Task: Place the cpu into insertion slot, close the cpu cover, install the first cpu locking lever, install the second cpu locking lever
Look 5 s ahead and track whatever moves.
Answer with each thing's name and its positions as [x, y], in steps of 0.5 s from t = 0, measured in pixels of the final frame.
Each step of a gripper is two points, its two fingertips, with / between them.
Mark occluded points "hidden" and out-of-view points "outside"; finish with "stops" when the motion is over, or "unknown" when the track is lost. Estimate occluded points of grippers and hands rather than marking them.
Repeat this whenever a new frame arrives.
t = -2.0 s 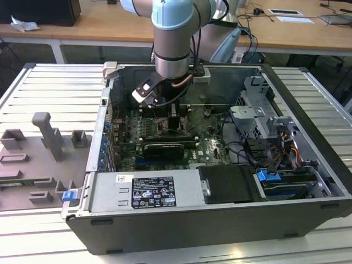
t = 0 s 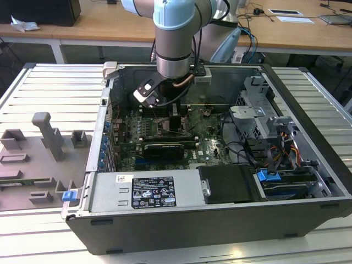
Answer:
gripper: [174, 134]/[172, 121] [174, 132]/[173, 119] [174, 129]/[173, 120] [174, 126]/[173, 124] [174, 124]/[174, 124] [174, 124]/[174, 124] [174, 123]/[174, 123] stops

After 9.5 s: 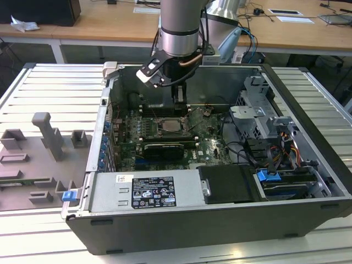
gripper: [177, 116]/[177, 116] [178, 116]/[178, 115] [179, 116]/[179, 115] [179, 116]/[179, 115] [179, 116]/[179, 115] [180, 116]/[180, 115] [180, 115]/[180, 115] [181, 113]/[181, 112] [181, 111]/[181, 111] [185, 111]/[185, 111] [188, 111]/[188, 111]

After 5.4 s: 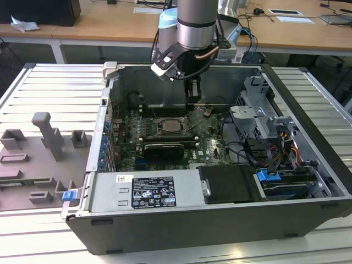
gripper: [190, 111]/[190, 111] [191, 109]/[191, 109] [193, 108]/[193, 108] [196, 108]/[196, 108] [198, 108]/[198, 108] [200, 108]/[200, 108] [202, 108]/[202, 108] [205, 108]/[205, 108] [207, 108]/[207, 108] [209, 108]/[209, 107] [210, 108]/[210, 107]

